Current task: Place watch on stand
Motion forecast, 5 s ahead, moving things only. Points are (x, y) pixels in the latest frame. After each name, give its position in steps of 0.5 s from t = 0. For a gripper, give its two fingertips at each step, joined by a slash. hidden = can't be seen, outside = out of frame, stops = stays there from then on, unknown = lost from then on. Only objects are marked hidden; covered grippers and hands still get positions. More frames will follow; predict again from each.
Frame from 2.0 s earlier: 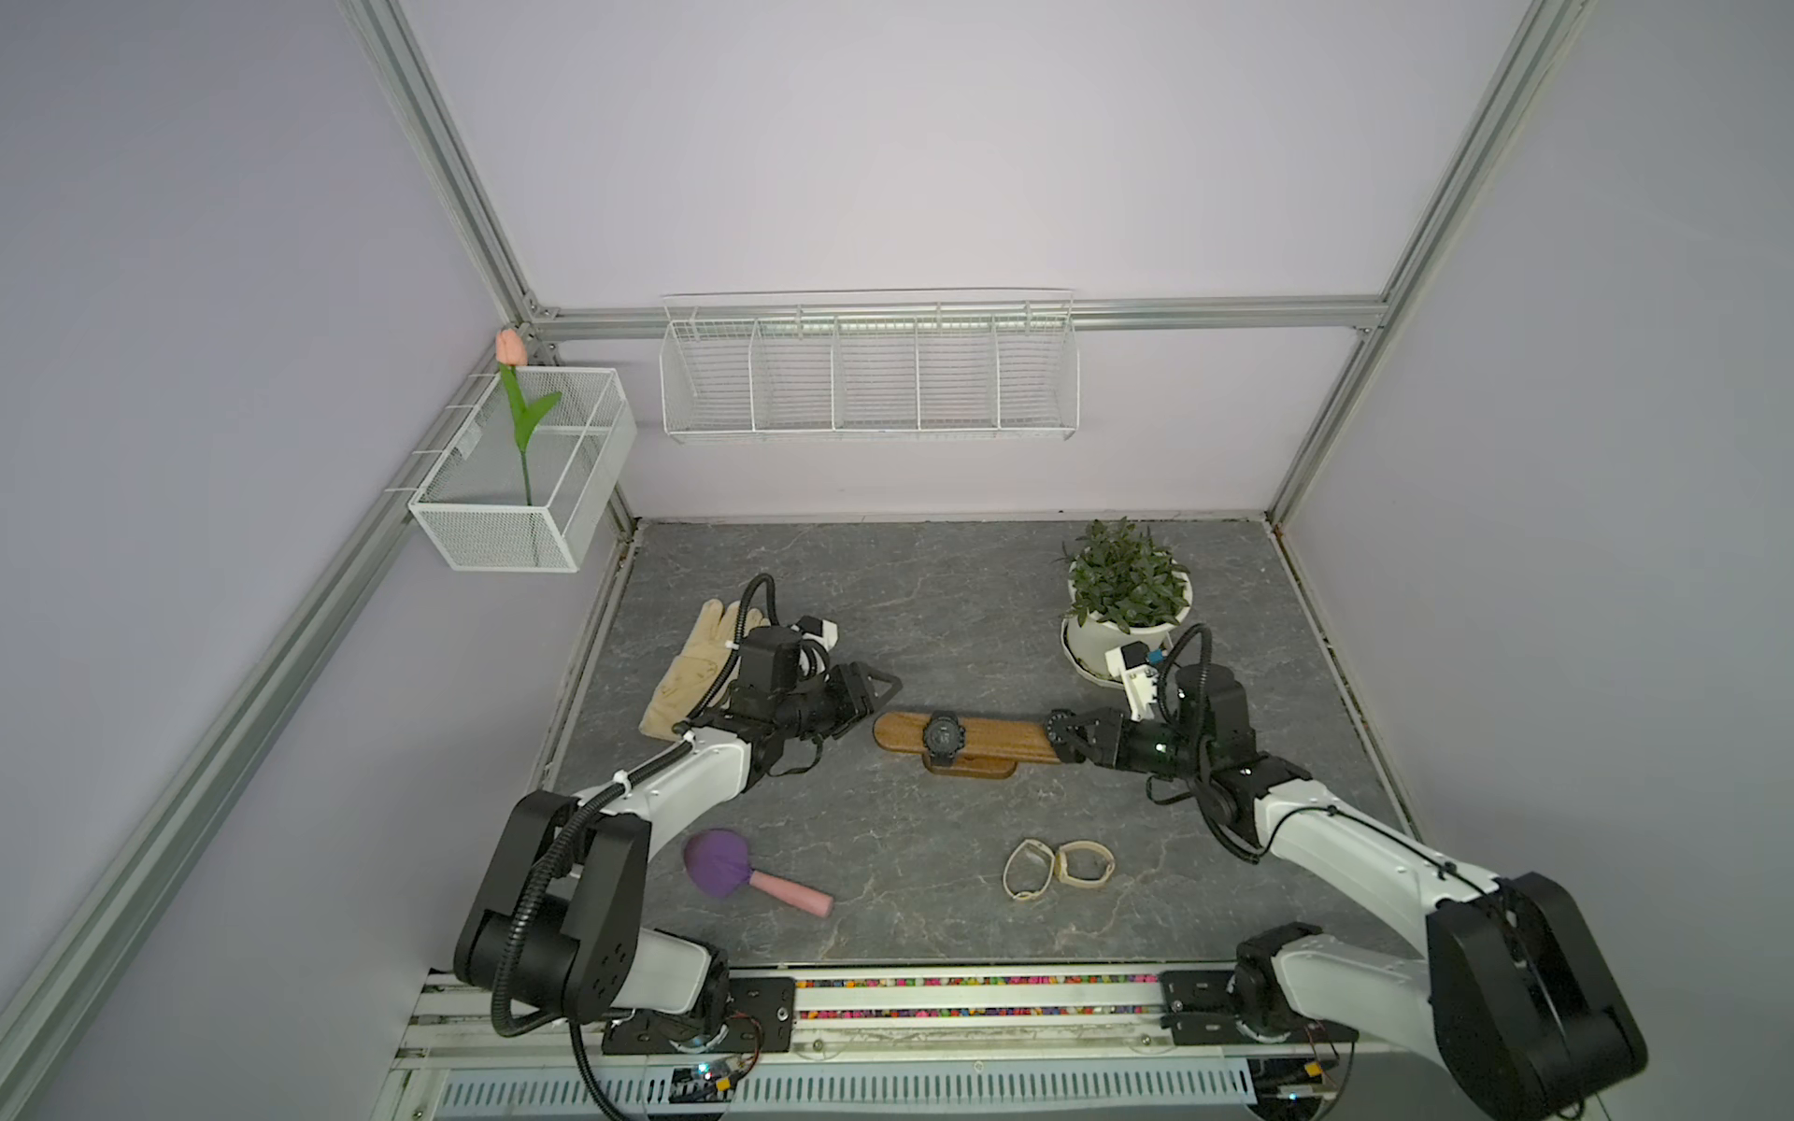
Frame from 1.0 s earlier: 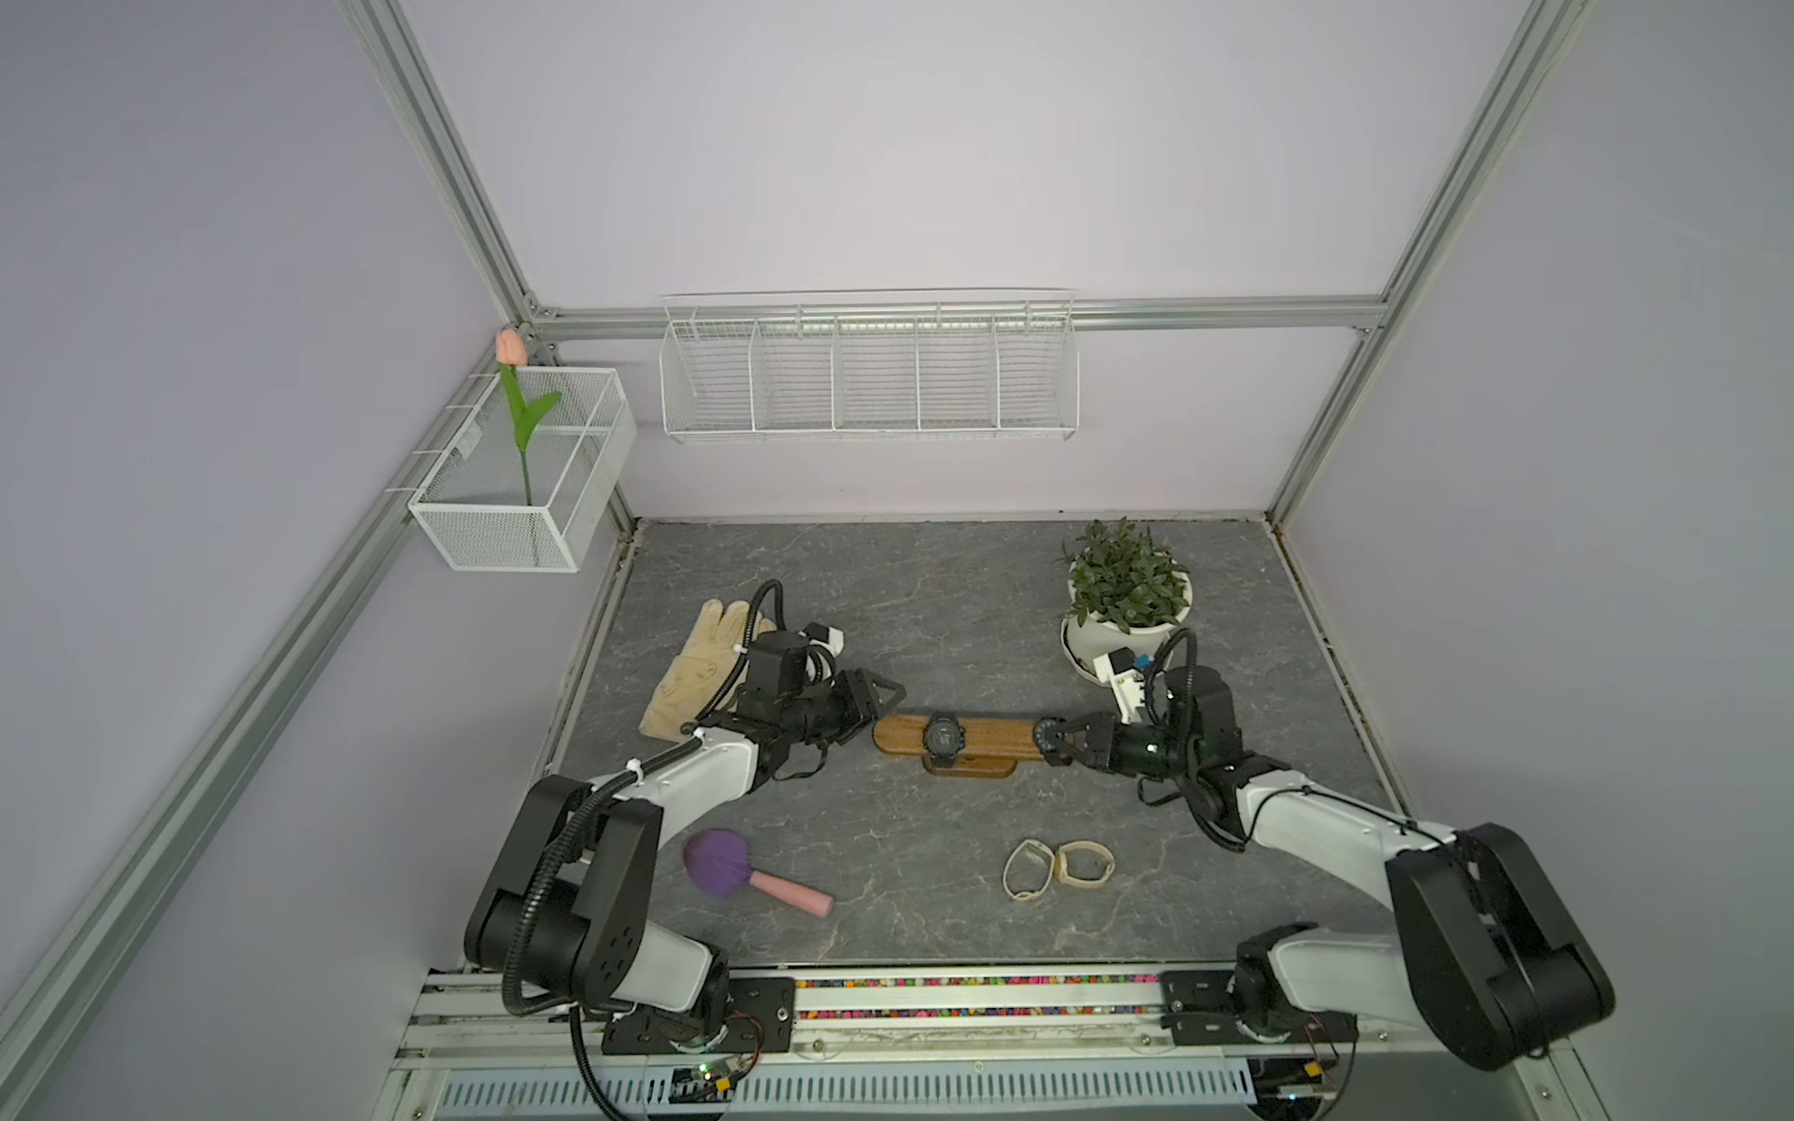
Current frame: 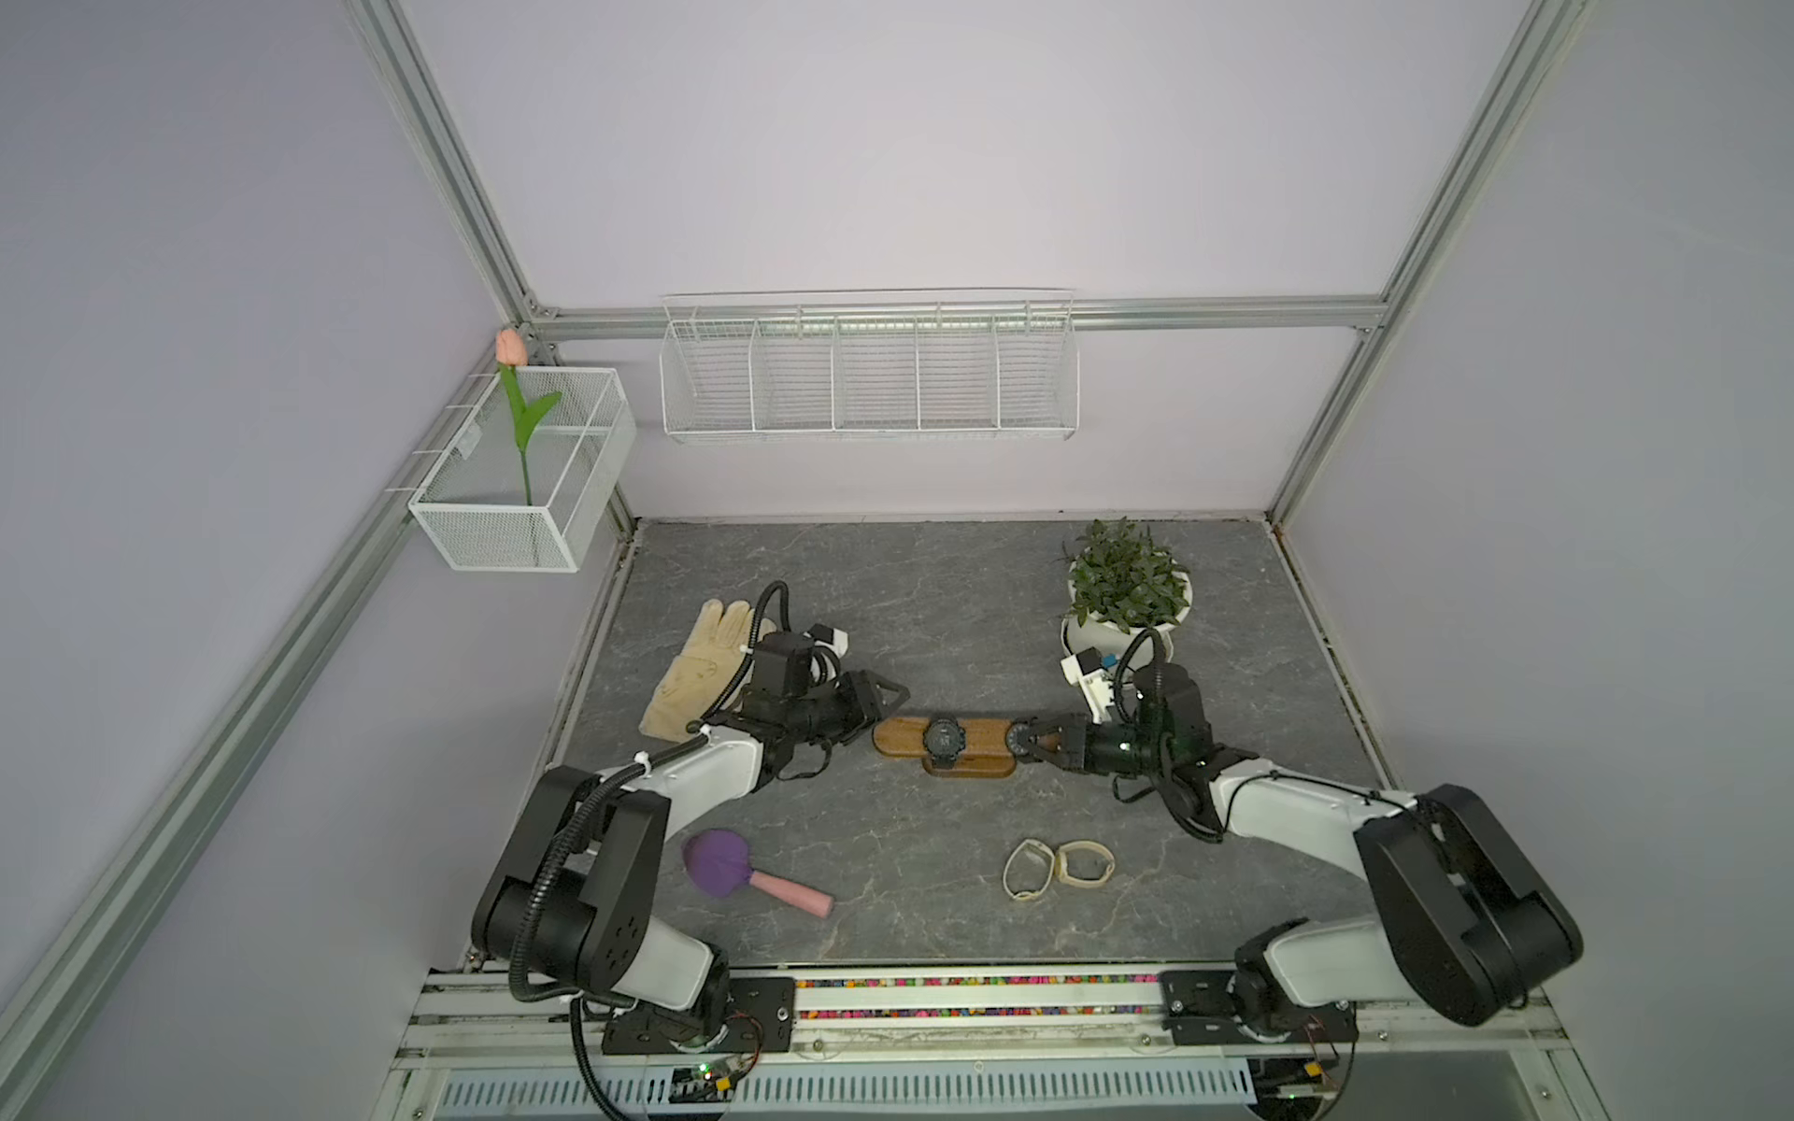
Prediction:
small black watch: (1023, 740) (1007, 738) (994, 737) stops
robot's left gripper: (888, 710)/(909, 695) (889, 709)/(909, 694) (891, 709)/(910, 695) (892, 711)/(911, 696) (893, 709)/(913, 695) (893, 711)/(912, 696) (880, 704)/(902, 691) (865, 712)/(869, 710) (894, 750)/(896, 750) (921, 745)/(928, 745) (900, 742)/(922, 740)
robot's right gripper: (1017, 739)/(1020, 740) (1001, 736)/(1003, 737) (987, 732)/(989, 732) (977, 732)/(979, 732) (970, 727)/(980, 730) (985, 730)/(1001, 733) (1024, 750)/(1040, 751) (1051, 839)/(1054, 838) (1050, 881)/(1054, 880) (1062, 852)/(1084, 844) (1030, 856)/(1035, 854)

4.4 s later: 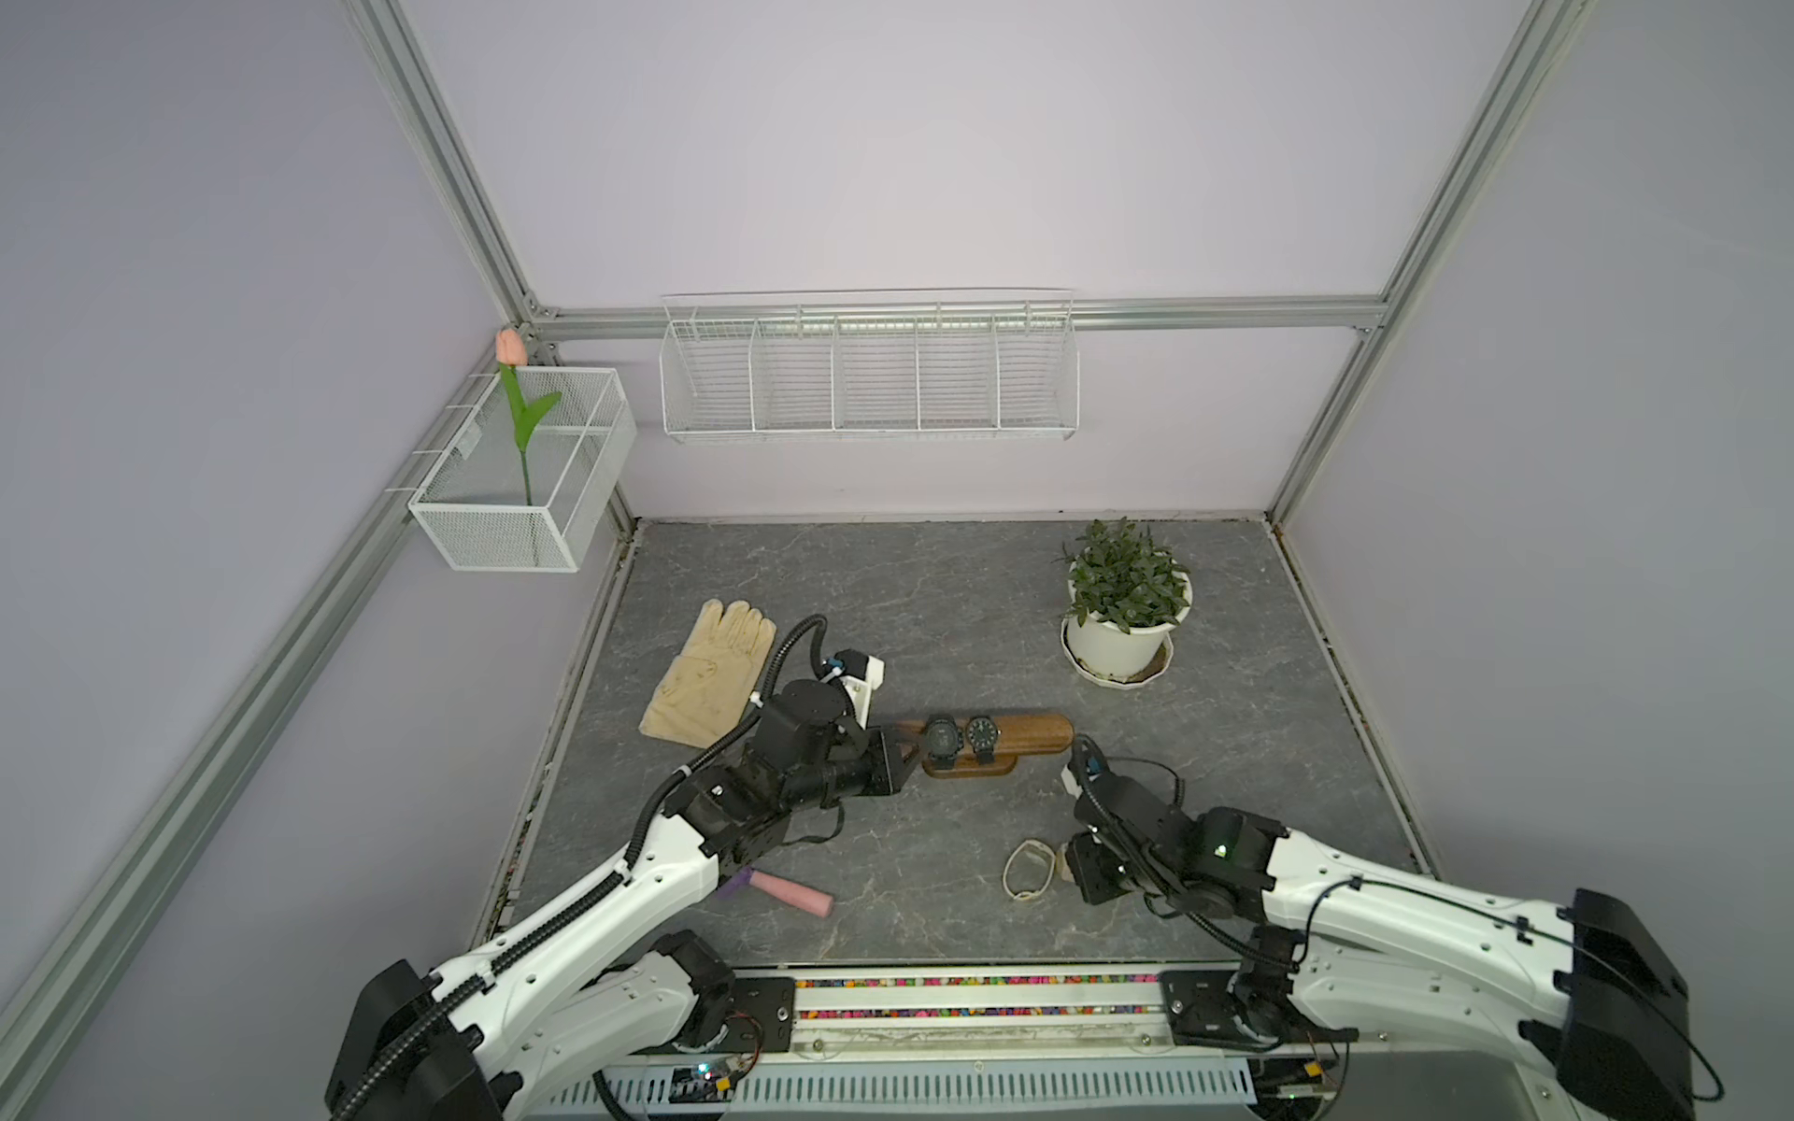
beige watch: (1029, 869) (1029, 869) (1029, 869) (1029, 869) (1029, 869) (1021, 865) (1009, 845) (1009, 805) (1007, 772) (998, 757) (999, 756)
robot's left gripper: (922, 745)/(927, 744) (904, 744)/(925, 743) (897, 740)/(920, 738) (897, 738)/(921, 736) (896, 737)/(920, 735) (896, 737)/(921, 735) (893, 734)/(918, 732) (939, 728)/(964, 729) (989, 734)/(1012, 748) (989, 751)/(1014, 777) (1005, 767)/(1024, 789)
robot's right gripper: (1068, 858)/(1081, 853) (1033, 850)/(1040, 847) (1041, 872)/(1047, 869) (1041, 858)/(1065, 848) (1032, 858)/(1054, 845) (1033, 858)/(1047, 849) (1032, 842)/(1037, 839) (1029, 793)/(1034, 790) (1037, 759)/(1042, 757) (1016, 756)/(1021, 755) (1012, 763)/(1017, 762)

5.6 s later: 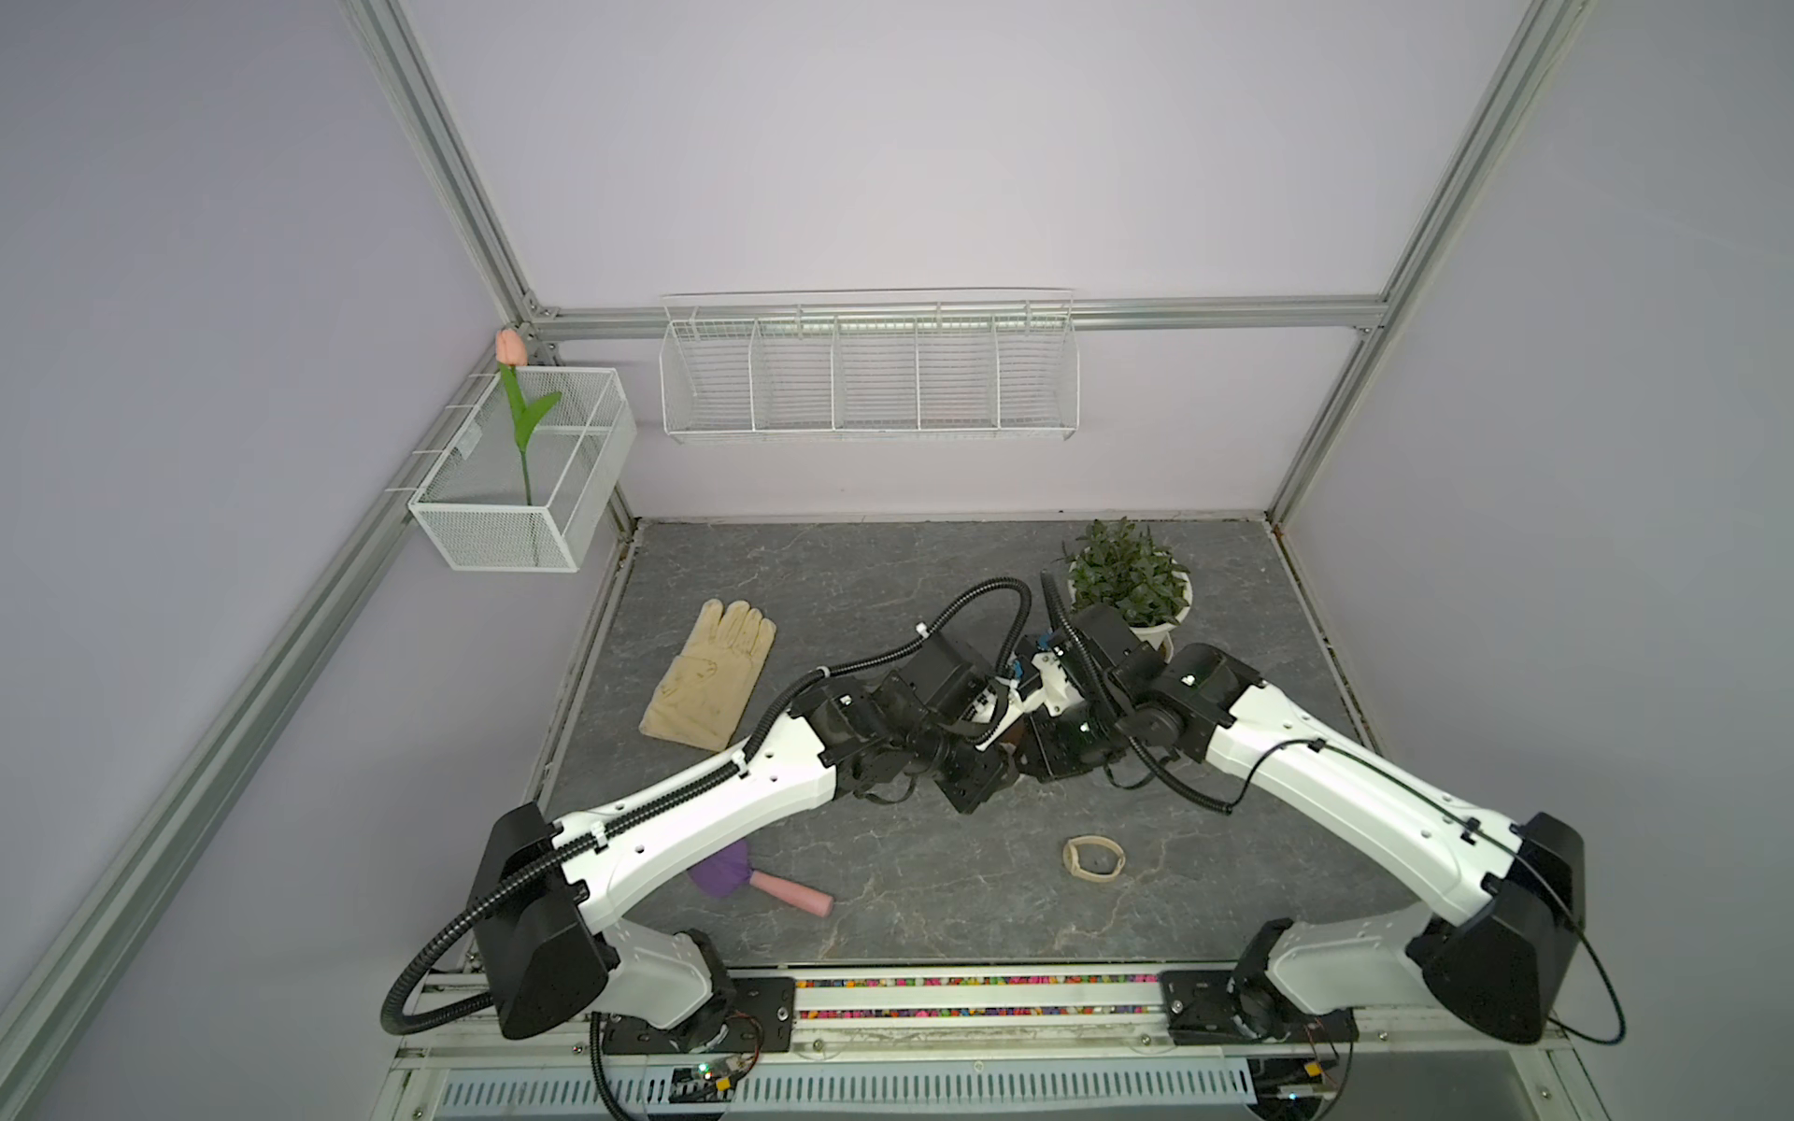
beige watch: (1004, 754) (1006, 751) (1006, 750) (1003, 745) (992, 728) (989, 714) stops
robot's left gripper: (999, 764)/(1015, 783) (1009, 774)/(1011, 777) (1012, 775)/(1014, 777) (1017, 764)/(1018, 766) (993, 729)/(995, 731) (993, 717)/(995, 719) (989, 711)/(991, 713) (990, 708)/(992, 710) (991, 707)/(993, 709) (991, 714)/(993, 715) (977, 697)/(980, 699)
robot's right gripper: (1015, 764)/(1020, 763) (1019, 764)/(1024, 763) (1018, 762)/(1030, 761) (1016, 738)/(1037, 739) (1024, 722)/(1032, 736) (1019, 684)/(1011, 695) (1012, 705)/(1005, 714) (992, 706)/(988, 718) (976, 667)/(967, 680) (984, 658)/(975, 670) (995, 671)/(989, 680)

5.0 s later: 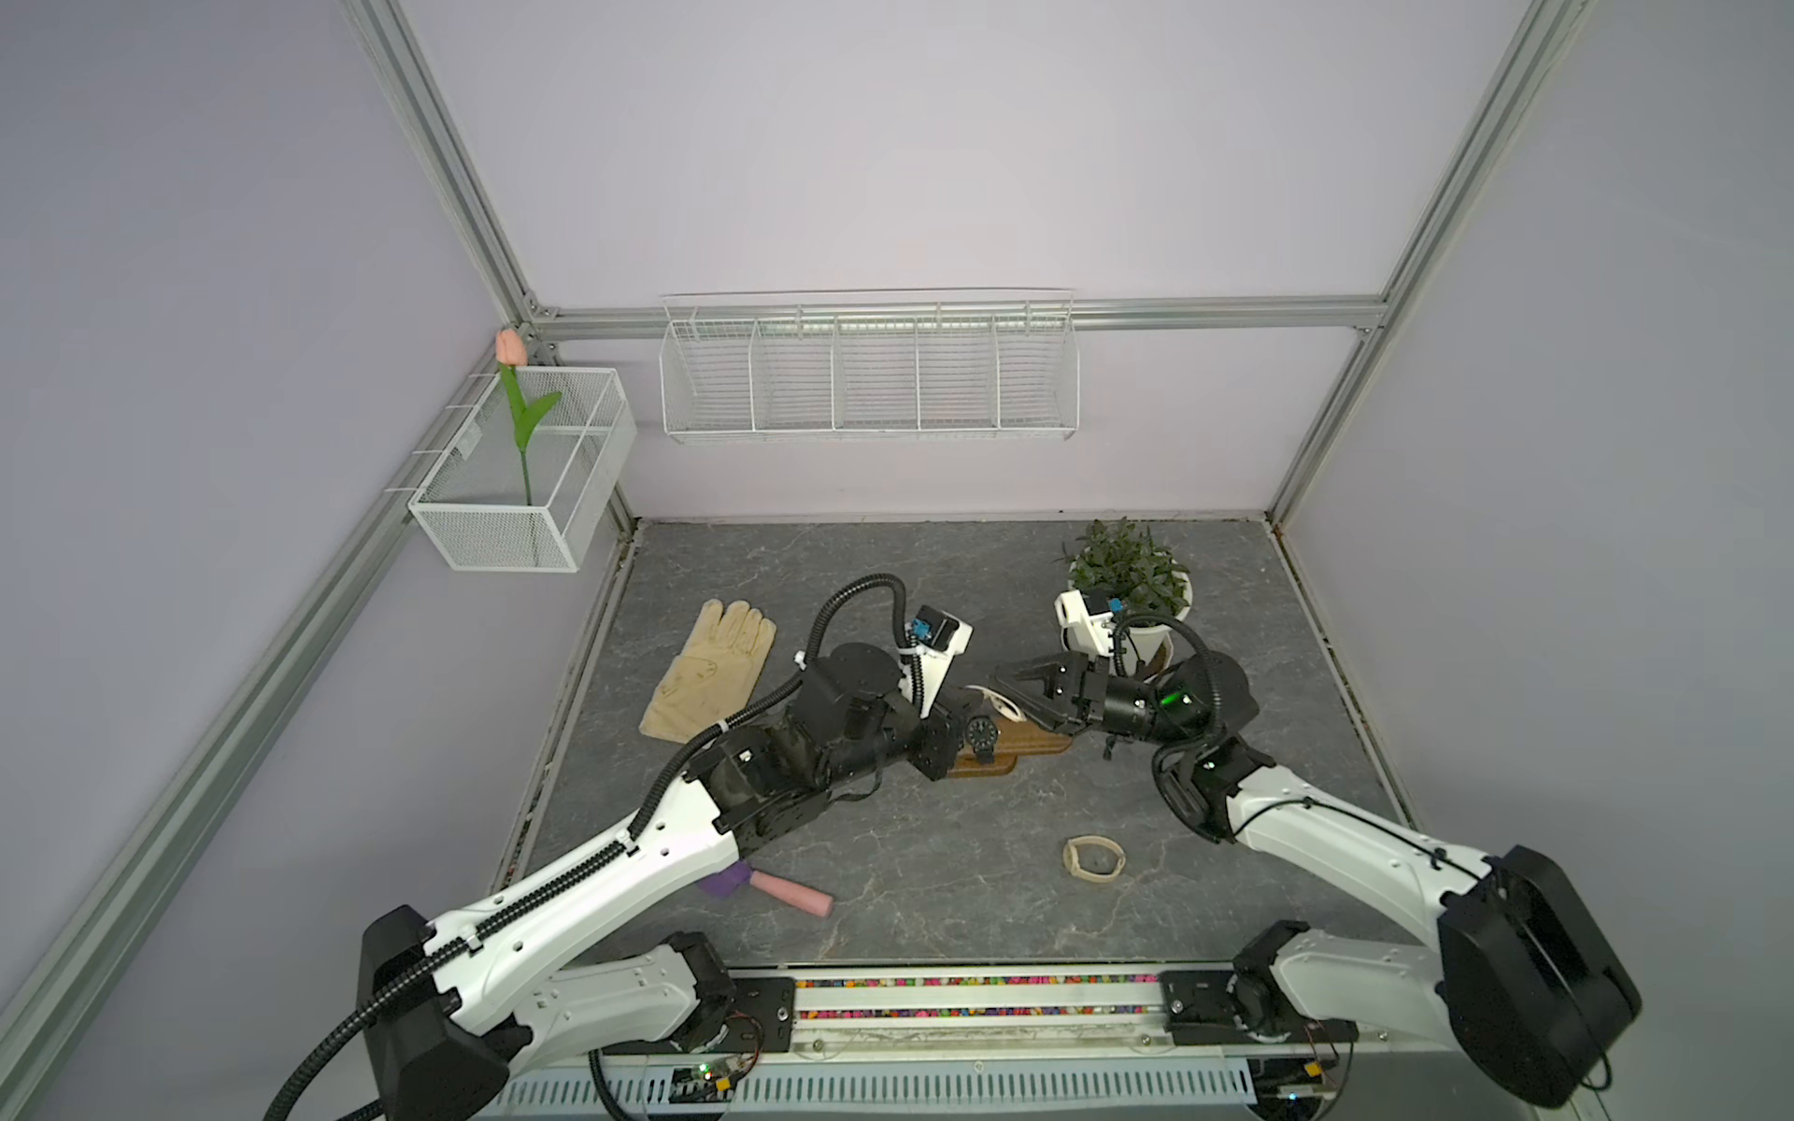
beige watch: (998, 703) (995, 698) (1003, 737) (988, 708) (981, 682) (978, 675) (981, 678) (978, 687) (981, 681) (978, 670) (987, 664)
robot's left gripper: (977, 697)/(980, 699) (991, 711)/(993, 713) (1010, 747)/(1012, 748) (984, 703)/(986, 704) (986, 680)/(988, 682) stops
robot's right gripper: (995, 671)/(989, 680) (997, 676)/(994, 685) (1030, 697)/(1037, 699) (1032, 718)/(1036, 721) (996, 683)/(994, 690) (986, 653)/(983, 659) (990, 655)/(986, 662) (996, 676)/(996, 681) (989, 675)/(992, 680) (986, 664)/(988, 668) (989, 663)/(989, 663)

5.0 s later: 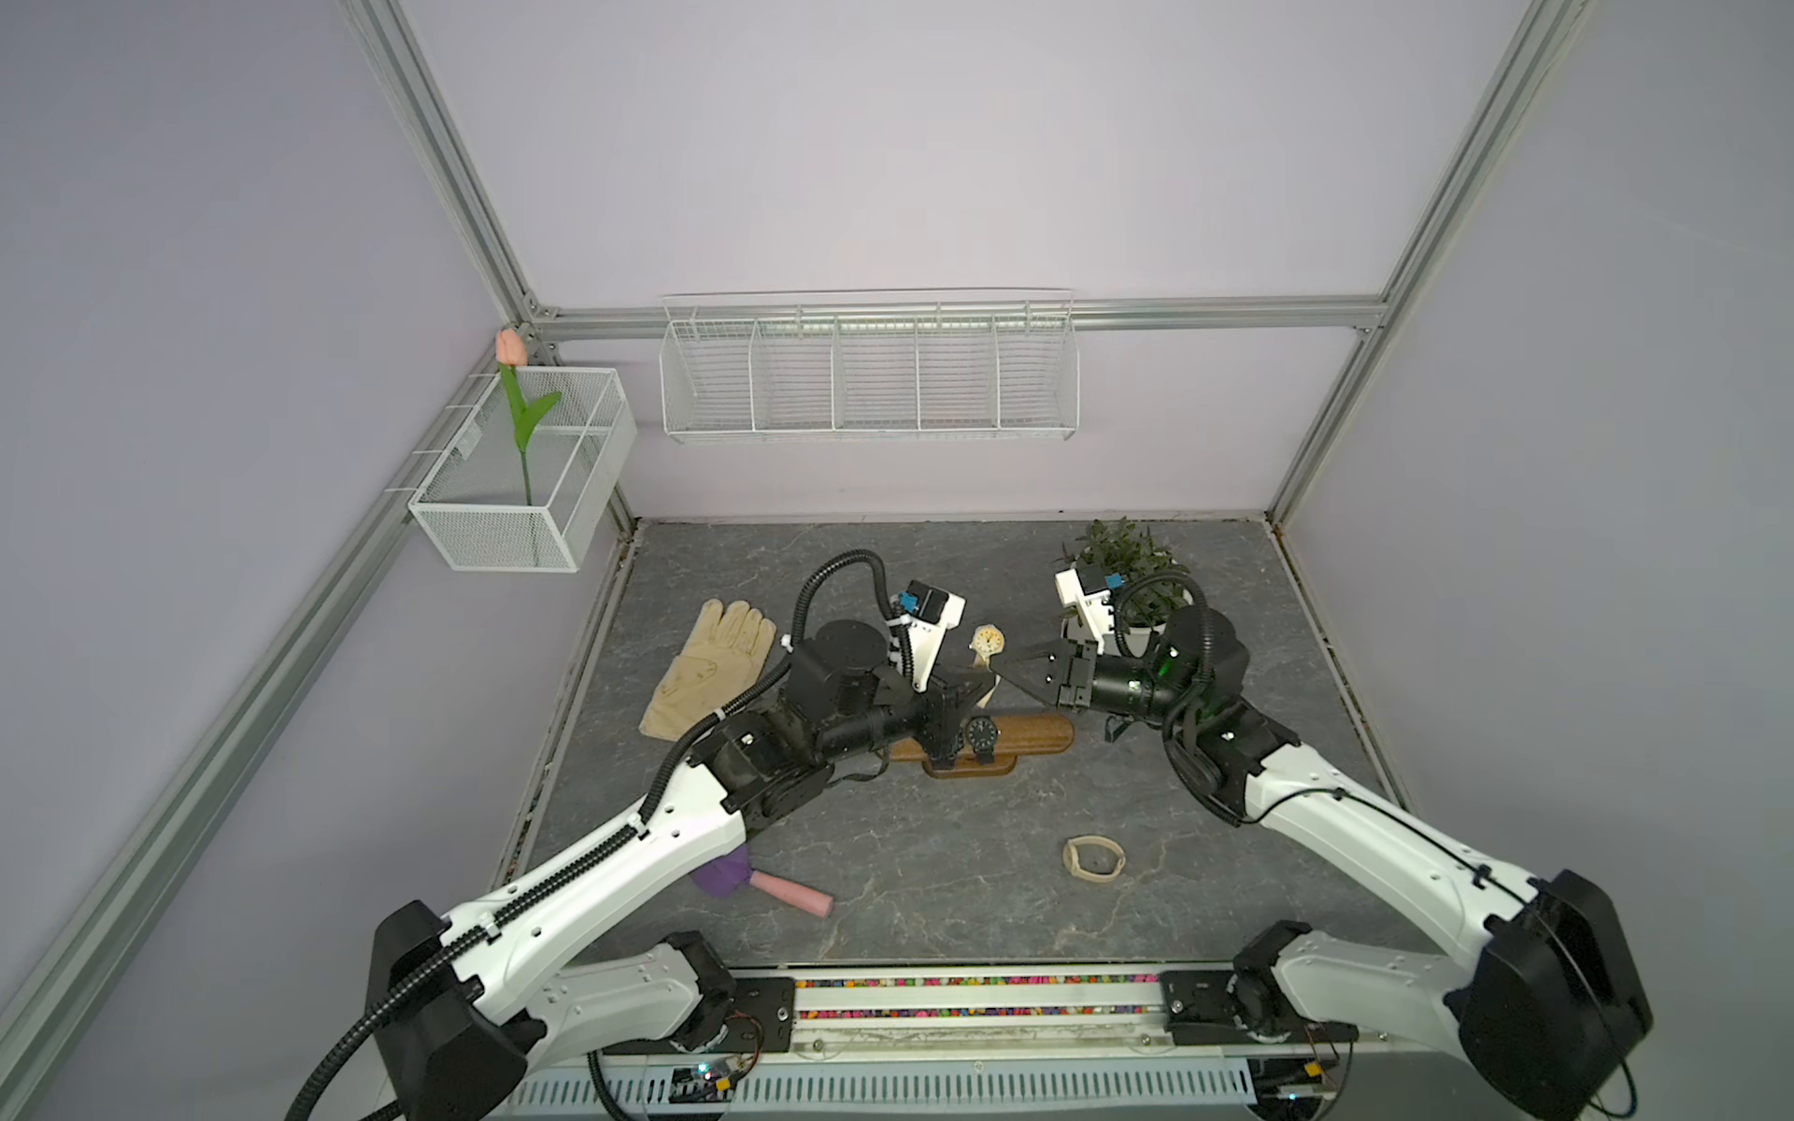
beige watch: (987, 664) (992, 661) (992, 698) (992, 723) (992, 726) (992, 723) (989, 717) (985, 711) (971, 689) (954, 662) (950, 656)
robot's left gripper: (991, 679)/(993, 680) (932, 652)/(971, 675) (929, 627)/(992, 664) (956, 647)/(1008, 688) (986, 671)/(1019, 706) (1001, 689)/(1013, 704) (997, 689)/(1002, 694) (993, 684)/(998, 689) (973, 664)/(980, 668) (945, 638)/(952, 640) (943, 629)/(950, 631)
robot's right gripper: (989, 663)/(989, 663) (994, 665)/(994, 665) (996, 697)/(996, 697) (994, 717)/(994, 717) (993, 723)/(993, 723) (993, 719)/(993, 719) (997, 715)/(996, 715) (1000, 711)/(996, 712) (1035, 695)/(1032, 696) (987, 722)/(991, 727) (963, 662)/(963, 666)

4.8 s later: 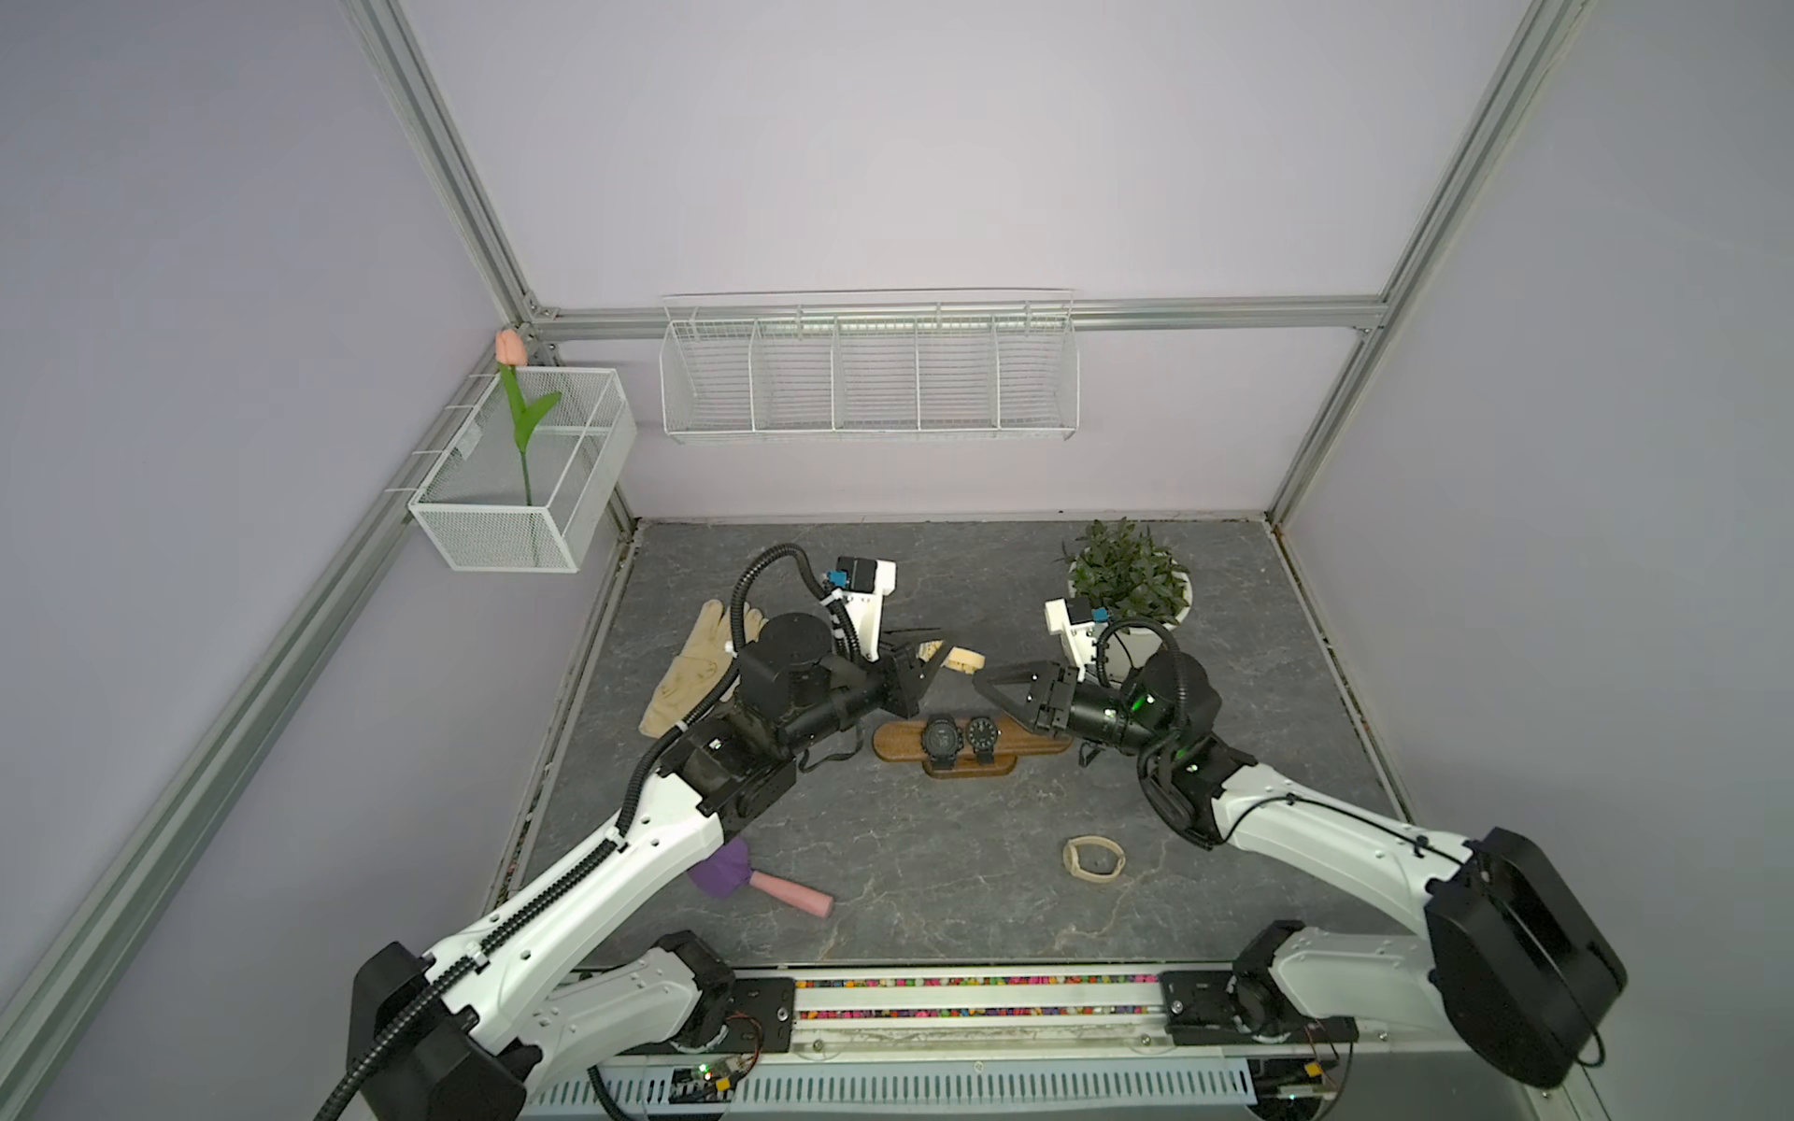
beige watch: (950, 659) (950, 653) (950, 649) (950, 644) (955, 637) (998, 623) (1041, 646) (1043, 662) (1036, 673) (1037, 686) (1033, 698)
robot's left gripper: (945, 634)/(951, 636) (942, 627)/(949, 629) (942, 627)/(949, 629) (945, 626)/(952, 627) (951, 624)/(958, 626) (942, 623)/(968, 630) (917, 624)/(956, 636) (971, 665)/(1001, 695) (1011, 686)/(1033, 720) (1029, 700)/(1034, 708) (1030, 702)/(1033, 706)
robot's right gripper: (974, 676)/(976, 683) (955, 668)/(956, 672) (955, 679)/(960, 682) (951, 653)/(956, 656) (960, 637)/(964, 639) (972, 629)/(972, 630) (1034, 634)/(1034, 635) (1034, 673)/(1034, 674) (1028, 667)/(1028, 668) (1026, 676)/(1026, 677) (1028, 675)/(1024, 685)

